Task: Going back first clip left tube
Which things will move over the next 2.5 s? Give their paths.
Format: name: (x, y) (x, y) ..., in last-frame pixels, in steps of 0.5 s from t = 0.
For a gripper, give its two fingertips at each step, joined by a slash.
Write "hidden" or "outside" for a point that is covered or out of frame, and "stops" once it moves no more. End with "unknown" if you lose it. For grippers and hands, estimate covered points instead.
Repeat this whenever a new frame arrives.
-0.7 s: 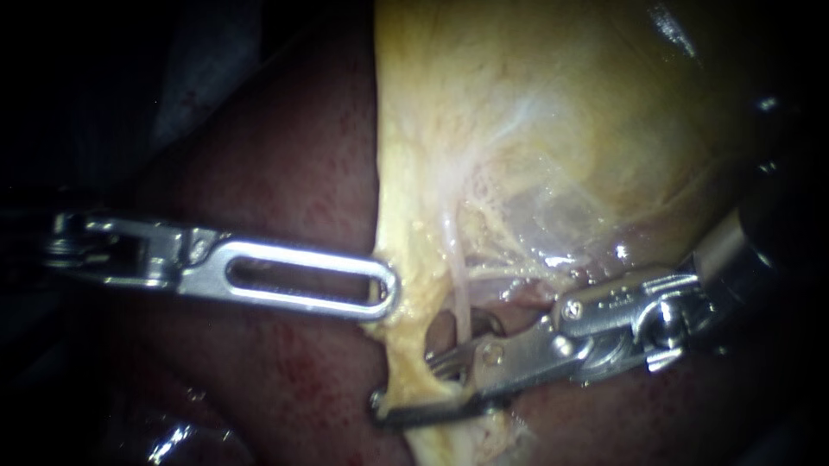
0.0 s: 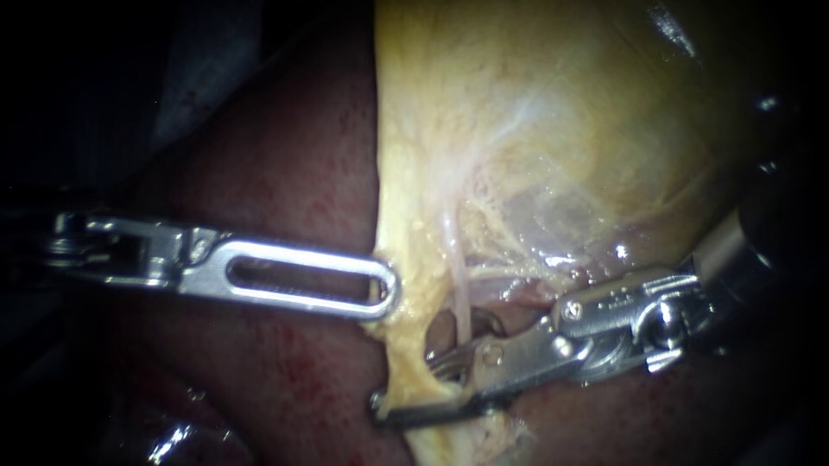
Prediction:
white surgical clip: (425, 403) (434, 382) (434, 392) (438, 393) (445, 397) (451, 400)
yellowish duct: (413, 359) (417, 353) (418, 357) (425, 357) (438, 358) (449, 359)
left gripper: (399, 293)/(392, 282) (399, 293)/(392, 282) (398, 287)/(391, 279) (408, 282)/(400, 277) (431, 278)/(422, 274) (451, 276)/(442, 272)
right gripper: (377, 421)/(374, 400) (398, 436)/(394, 365) (452, 412)/(446, 336) (564, 342)/(539, 262) (597, 318)/(571, 234) (605, 309)/(583, 221)

